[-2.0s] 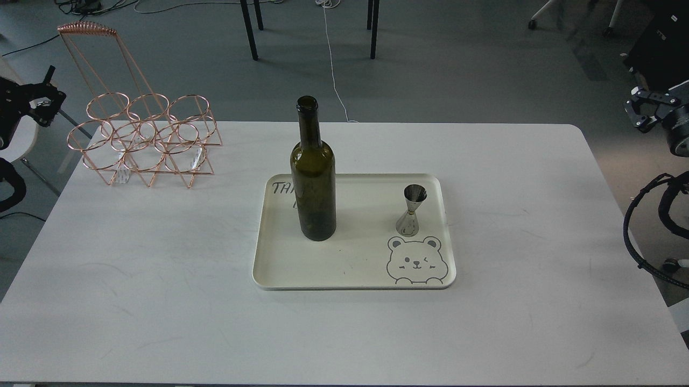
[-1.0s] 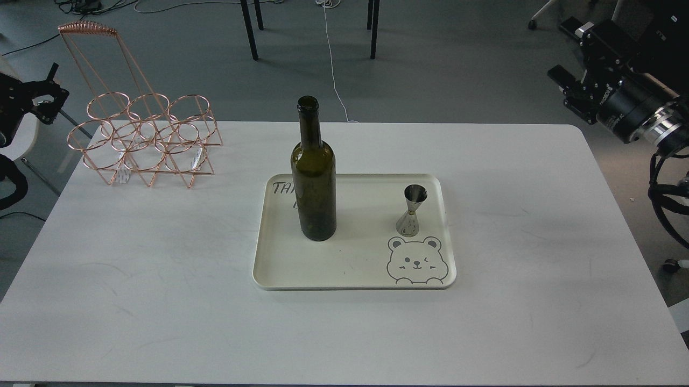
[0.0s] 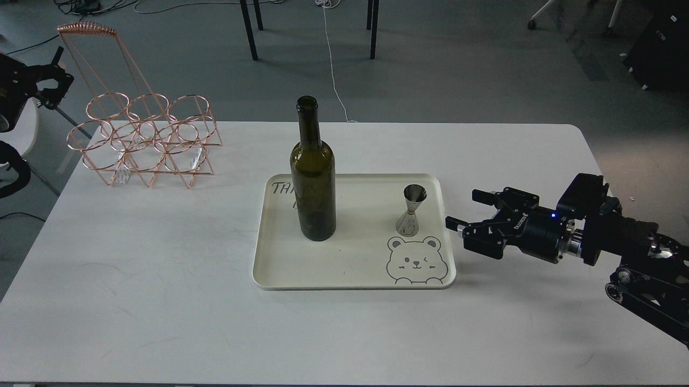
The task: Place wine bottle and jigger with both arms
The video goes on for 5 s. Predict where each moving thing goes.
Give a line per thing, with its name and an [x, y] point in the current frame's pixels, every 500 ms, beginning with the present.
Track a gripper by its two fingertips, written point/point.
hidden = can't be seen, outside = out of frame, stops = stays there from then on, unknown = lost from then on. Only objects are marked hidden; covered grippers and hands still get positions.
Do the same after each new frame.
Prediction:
steel jigger: [411, 211] [411, 211] [411, 211] [408, 210] [409, 205] [429, 182] [514, 176] [541, 202] [541, 211] stops
robot's left gripper: outside/[54, 46] outside/[52, 47] outside/[52, 50] outside/[49, 47] outside/[47, 47] outside/[45, 46] outside/[45, 44] outside/[41, 43] outside/[43, 43] outside/[39, 31] outside/[41, 36]
robot's right gripper: [448, 221]/[471, 198] [411, 222]/[428, 202] [405, 219]/[415, 208] [399, 216]/[409, 205] [398, 216]/[401, 212] [417, 184]/[417, 184] [516, 175]/[516, 175] [536, 201]/[538, 200] [532, 207]/[542, 203] [528, 215]/[557, 206] [592, 169]/[629, 164]

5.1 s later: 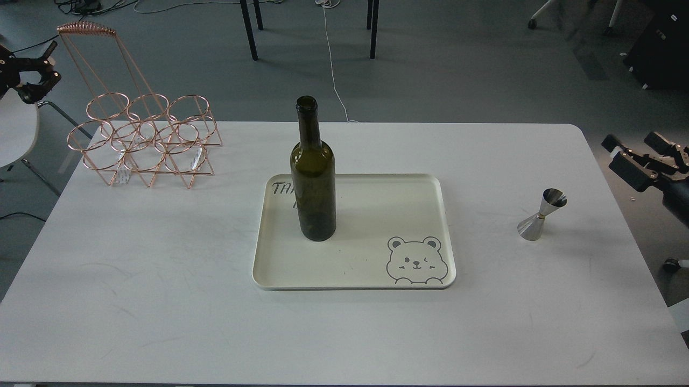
dark green wine bottle: [313, 176] [313, 176] [313, 176] [313, 176] [313, 176] [335, 165] [377, 144] [414, 136] [334, 96] [175, 55] [149, 65]
robot's left gripper: outside/[48, 39] outside/[109, 49] [215, 32]/[192, 54] [293, 130]/[256, 102] [331, 136]/[298, 110] [323, 121]/[317, 116] [351, 61]/[345, 55] [453, 77]/[446, 69] [346, 19]/[339, 13] outside outside
robot's right gripper: [606, 140]/[644, 138] [608, 30]/[627, 54] [636, 5]/[616, 49] outside/[623, 39] outside/[626, 34] outside/[628, 33] outside/[632, 30] outside/[648, 30] outside/[650, 30] outside/[644, 31] outside/[640, 32]

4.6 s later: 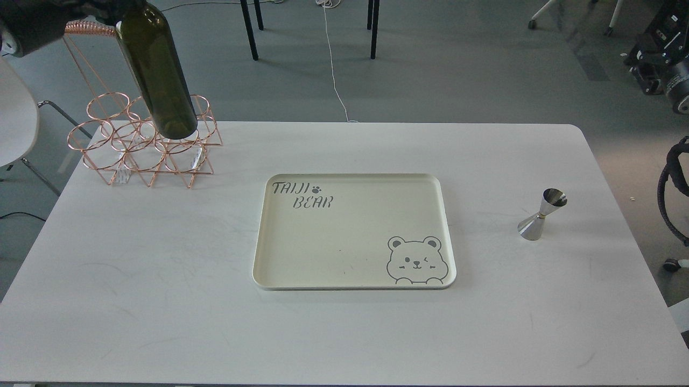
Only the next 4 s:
dark green wine bottle: [152, 57] [148, 68] [147, 78] [155, 93] [163, 110] [165, 116] stops
robot's left gripper: outside outside outside [141, 21]/[130, 17] [151, 47]/[127, 41] [137, 18]/[99, 26] outside/[17, 8] outside/[13, 40] outside/[38, 83]
robot's right gripper: outside/[642, 31] outside/[640, 32] outside/[640, 32] outside/[642, 31] outside/[641, 31] outside/[644, 30] outside/[657, 33] outside/[686, 44] outside/[638, 86]

